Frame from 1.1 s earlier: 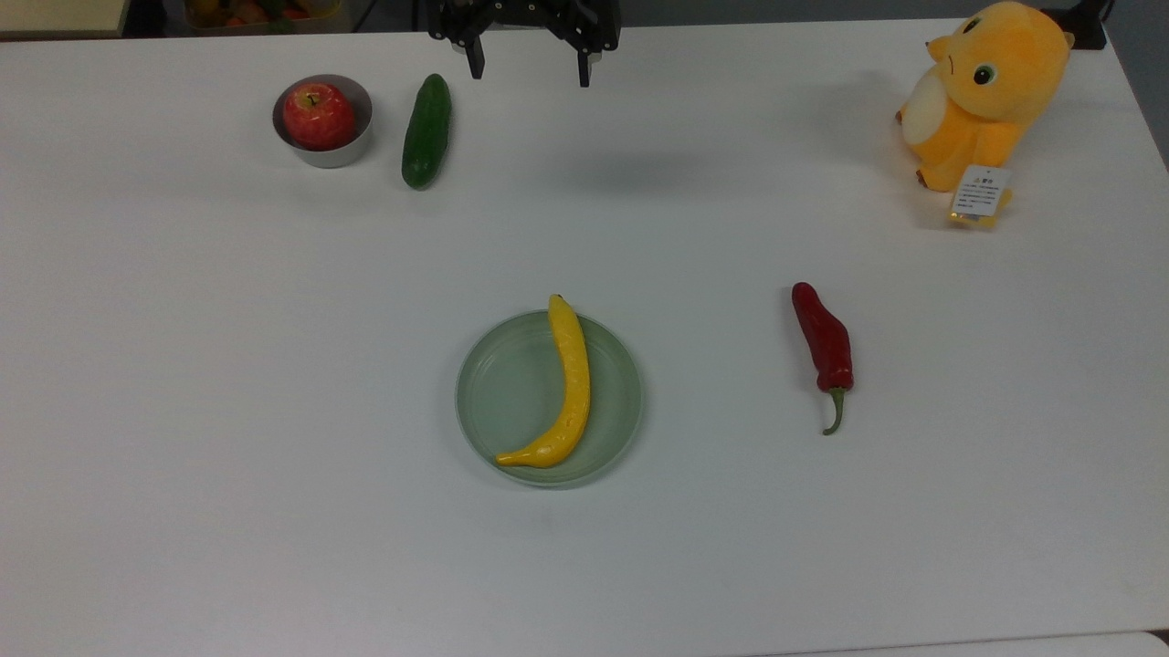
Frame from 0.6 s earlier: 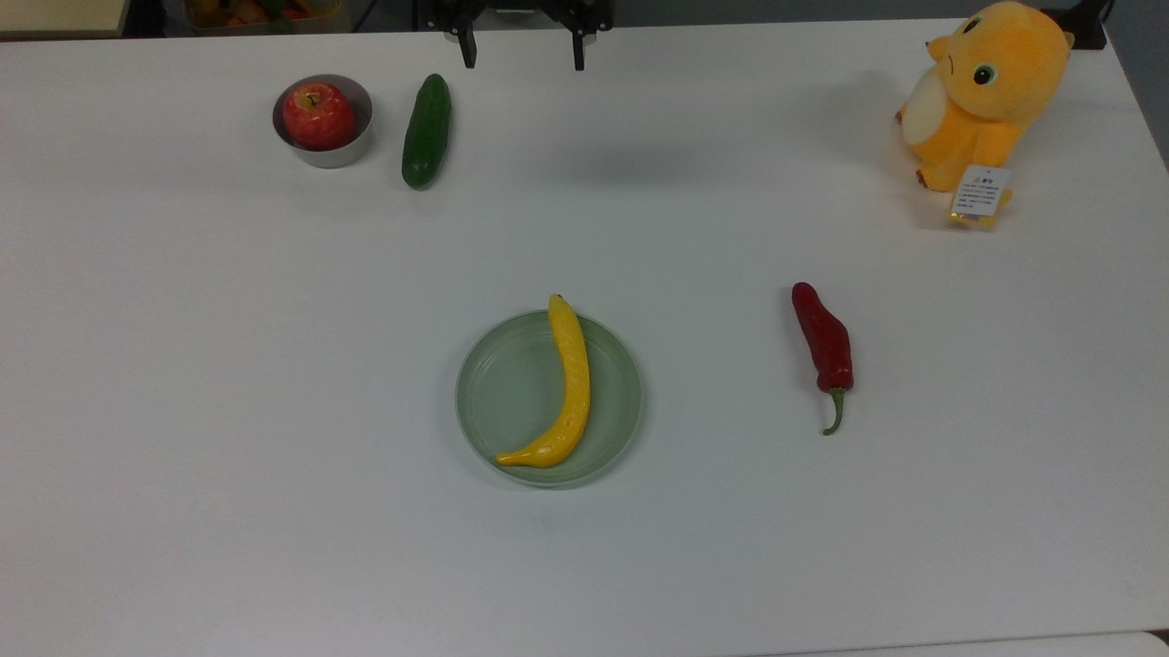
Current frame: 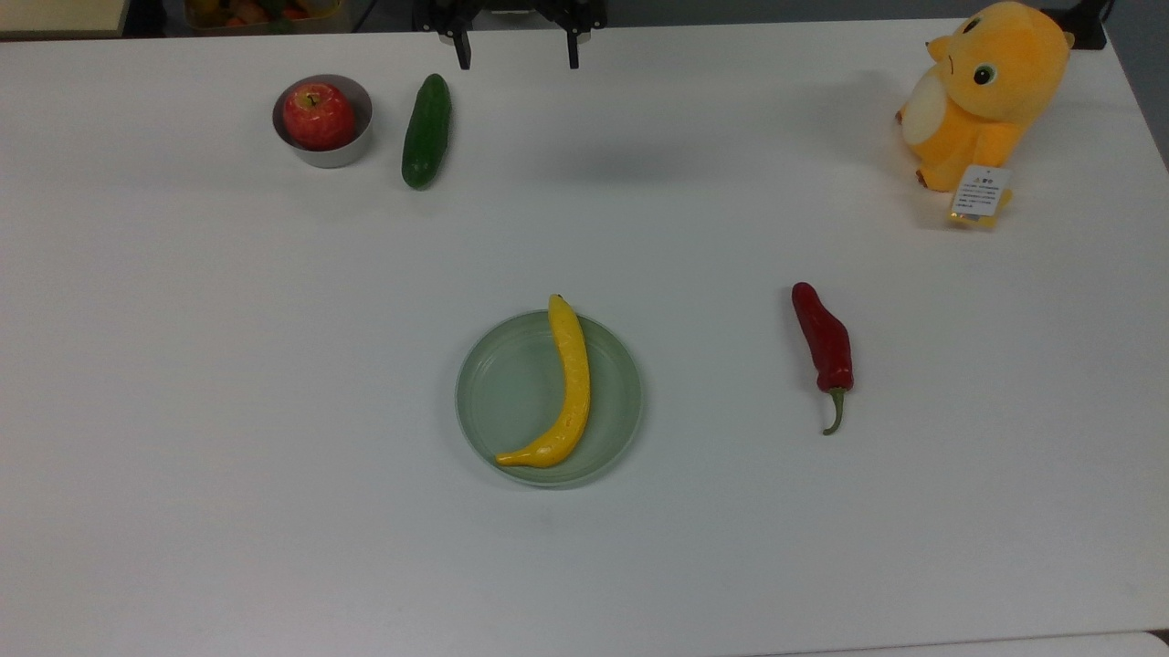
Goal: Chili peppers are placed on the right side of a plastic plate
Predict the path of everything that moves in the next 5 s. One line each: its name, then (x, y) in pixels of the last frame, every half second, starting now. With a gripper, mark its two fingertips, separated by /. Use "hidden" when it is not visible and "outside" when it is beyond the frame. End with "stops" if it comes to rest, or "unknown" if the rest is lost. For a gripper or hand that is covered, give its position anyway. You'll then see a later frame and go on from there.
red chili pepper: (826, 350) (826, 350) (826, 350) (826, 350) (826, 350) (826, 350) (826, 350) (824, 349) (815, 346) (795, 344) (708, 325)
gripper: (470, 65)/(568, 63) (471, 64)/(568, 62) (563, 125)/(657, 125) (673, 195)/(766, 198) (756, 251)/(847, 251) (771, 306)/(852, 311) (780, 316)/(861, 322) (784, 339)/(858, 343) (800, 348)/(835, 351) (794, 349)/(833, 351) (691, 317)/(733, 319)

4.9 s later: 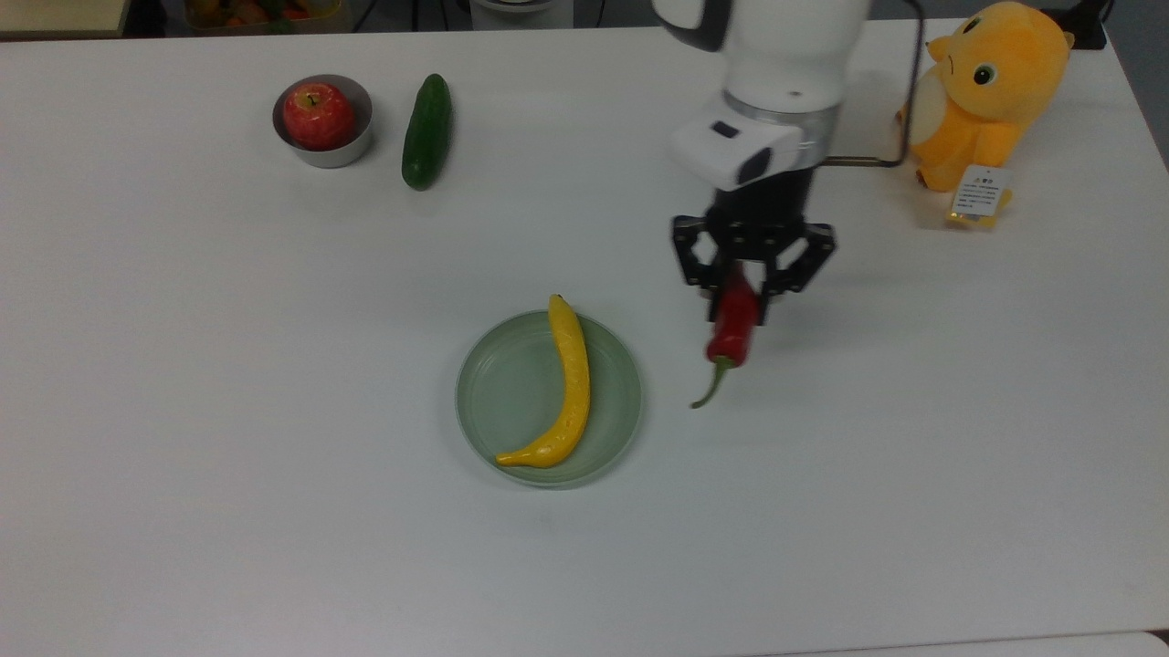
red chili pepper: (734, 321) (586, 342) (468, 355) (405, 381) (404, 395) (410, 409) (411, 422) stops
gripper: (717, 316)/(760, 319) (566, 337)/(608, 341) (451, 346)/(494, 349) (373, 383)/(414, 385) (386, 399)/(425, 400) (385, 408)/(426, 410) (366, 404)/(454, 409) (355, 359)/(449, 369) (422, 231)/(520, 241) (493, 117)/(588, 127) (433, 25)/(534, 39)

